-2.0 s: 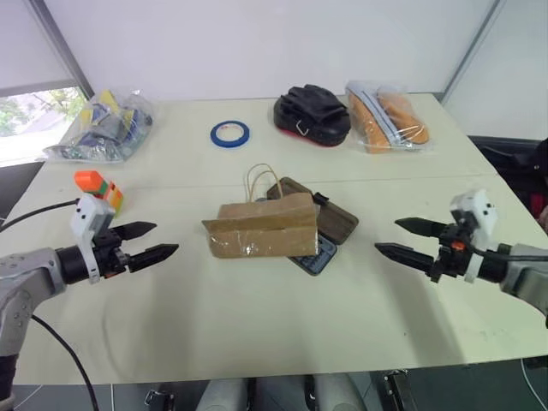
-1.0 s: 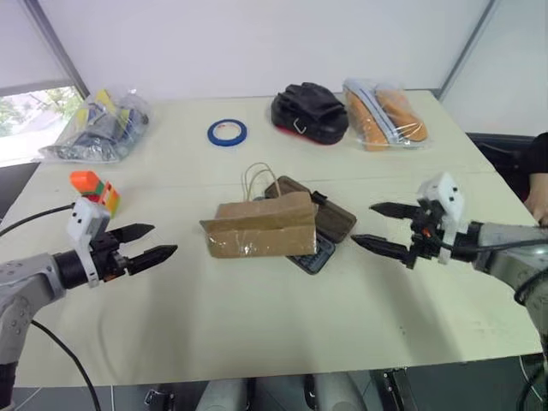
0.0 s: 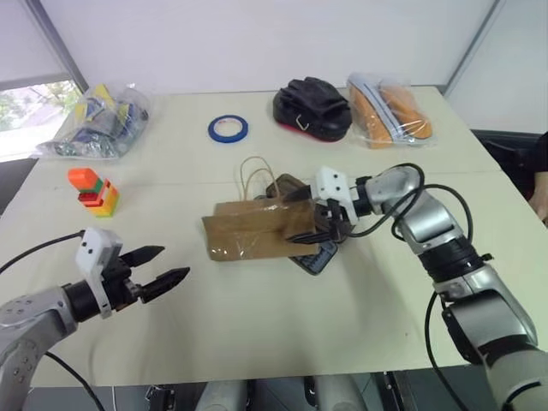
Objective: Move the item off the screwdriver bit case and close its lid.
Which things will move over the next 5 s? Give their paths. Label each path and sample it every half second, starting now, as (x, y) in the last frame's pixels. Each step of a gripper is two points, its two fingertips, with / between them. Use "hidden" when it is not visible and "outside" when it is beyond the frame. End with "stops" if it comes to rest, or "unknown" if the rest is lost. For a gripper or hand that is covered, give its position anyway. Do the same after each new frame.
brown paper bag: (261, 228) (259, 229) (249, 212) (353, 155) (423, 145) (426, 166) stops
left gripper: (165, 247)/(190, 269) (166, 247)/(191, 268) (166, 245)/(192, 266) (193, 218)/(217, 245) (211, 215)/(230, 240) (211, 216)/(230, 241) (195, 201)/(215, 224) (190, 209)/(211, 233) (192, 219)/(212, 243) (193, 226)/(214, 250) (194, 229)/(216, 254)
right gripper: (282, 199)/(286, 240) (282, 196)/(285, 226) (285, 203)/(284, 206) (372, 160)/(372, 164) (431, 164)/(430, 167) (433, 171)/(429, 177) (449, 89)/(408, 127) (413, 131)/(378, 156) (373, 168)/(354, 185) (348, 193)/(340, 202) (331, 208)/(330, 211)

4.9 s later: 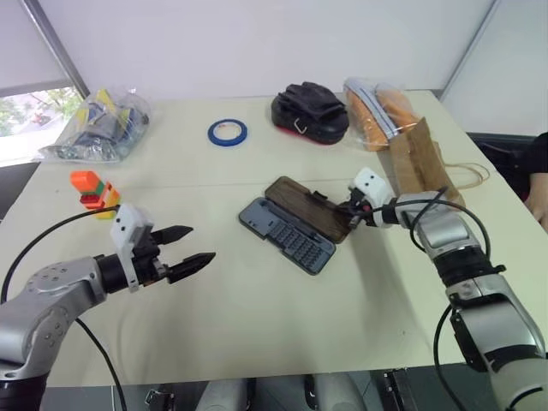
screwdriver bit case with tinted lid: (298, 223) (284, 247) (270, 272) (268, 269) (269, 268) (269, 268) (269, 268) (269, 268) (261, 270) (258, 262) (261, 256)
left gripper: (193, 229)/(216, 253) (197, 229)/(217, 256) (200, 229)/(218, 258) (200, 230)/(221, 257) (205, 237)/(223, 258) (226, 272)/(227, 275) (233, 289)/(234, 293) (234, 294)/(236, 298) (230, 291)/(232, 294) (223, 278)/(225, 281) (192, 225)/(194, 228)
right gripper: (335, 206)/(334, 210) (315, 215)/(314, 218) (295, 224)/(294, 227) (293, 204)/(285, 227) (308, 164)/(297, 203) (333, 162)/(314, 193) (319, 191)/(305, 220) (304, 218)/(296, 240) (294, 228)/(292, 236) (290, 216)/(288, 220) (296, 211)/(295, 214)

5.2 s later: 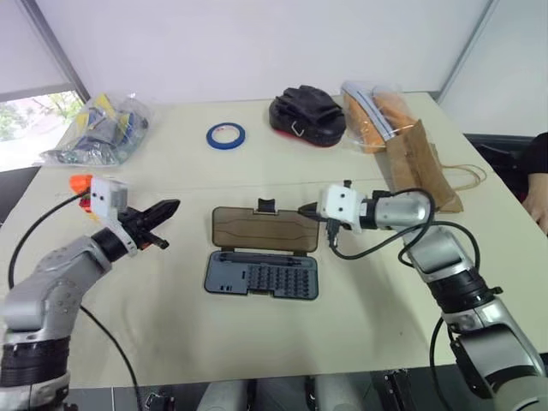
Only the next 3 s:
screwdriver bit case with tinted lid: (263, 253) (263, 253) (265, 254) (265, 268) (267, 275) stops
left gripper: (178, 200)/(180, 203) (212, 218)/(213, 221) (229, 219)/(230, 222) (232, 261)/(232, 264) (246, 233)/(246, 236) (268, 223)/(268, 226) (280, 245)/(279, 248)
right gripper: (299, 208)/(298, 212) (297, 209)/(297, 212) (316, 172)/(307, 198) (330, 169)/(316, 202) (285, 251)/(280, 264) (259, 300)/(258, 304) (261, 299)/(261, 304)

